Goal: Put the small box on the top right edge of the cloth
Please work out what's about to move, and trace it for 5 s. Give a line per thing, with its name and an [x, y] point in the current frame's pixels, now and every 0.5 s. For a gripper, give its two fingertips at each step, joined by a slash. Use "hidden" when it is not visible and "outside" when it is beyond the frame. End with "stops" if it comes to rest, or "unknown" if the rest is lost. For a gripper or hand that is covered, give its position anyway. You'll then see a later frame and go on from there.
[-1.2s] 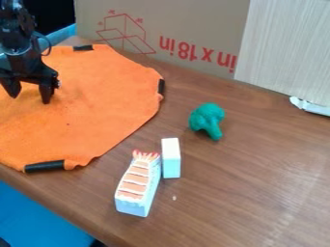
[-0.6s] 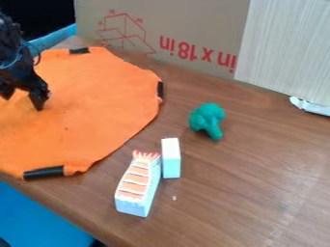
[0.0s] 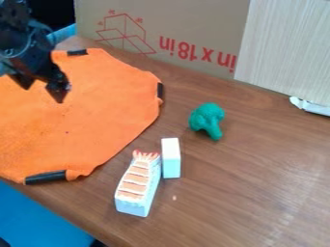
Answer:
shrimp sushi toy block: [138, 184] [138, 184] [138, 184] [138, 184] [138, 184] [137, 184] [135, 183] [130, 180] [118, 167] [116, 129] [127, 106]
black robot gripper: [26, 89]/[60, 102] [55, 107]/[92, 116] [71, 126]/[111, 133] [85, 143]/[129, 150] [99, 160]/[145, 166] [110, 175]/[158, 181] [108, 184]/[155, 191] [105, 189]/[151, 195] [98, 178]/[138, 181] [98, 140]/[136, 141] [111, 117]/[145, 116]

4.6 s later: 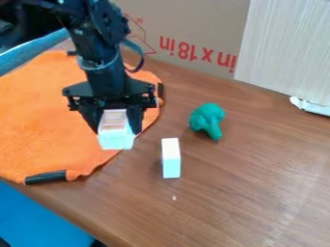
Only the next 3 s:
shrimp sushi toy block: [116, 122] [126, 104] [122, 94] [118, 84] [117, 90] [117, 94] [117, 94]
black robot gripper: [98, 133]/[136, 134] [110, 115]/[144, 114] [107, 105]/[139, 103] [104, 94]/[134, 92] [101, 100]/[134, 97] [90, 92]/[126, 91] [73, 74]/[113, 76]

